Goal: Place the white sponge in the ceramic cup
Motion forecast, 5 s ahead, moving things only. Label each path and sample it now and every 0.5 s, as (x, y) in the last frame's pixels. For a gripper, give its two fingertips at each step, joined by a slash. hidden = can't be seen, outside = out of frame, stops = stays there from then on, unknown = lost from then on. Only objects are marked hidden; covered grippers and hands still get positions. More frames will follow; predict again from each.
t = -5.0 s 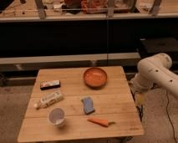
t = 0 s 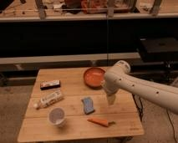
robot's right gripper: (109, 102)/(101, 84) (107, 103)/(98, 85) (104, 104)/(95, 87) (103, 105)/(93, 88) (101, 105)/(92, 89) (100, 106)/(90, 90) (97, 107)/(88, 91) (96, 108)/(87, 91) (95, 109)/(87, 92) (94, 109)/(87, 92) (92, 109)/(87, 91)

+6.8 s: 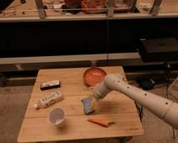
robot's right gripper: (89, 107)/(88, 90) (92, 108)/(85, 91) (93, 108)/(84, 93) (94, 112)/(86, 96) (95, 112)/(87, 96) (93, 112)/(86, 97) (92, 112)/(86, 96) (90, 108)/(87, 100) (89, 103)/(88, 102) stops

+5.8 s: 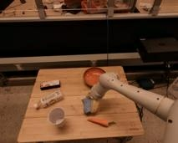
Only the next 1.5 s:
blue-gray sponge: (87, 106) (87, 105) (87, 103) (87, 100)
robot's right gripper: (88, 103)/(87, 98) (88, 104)/(87, 97) (89, 106)/(87, 92) (88, 103)/(87, 93)

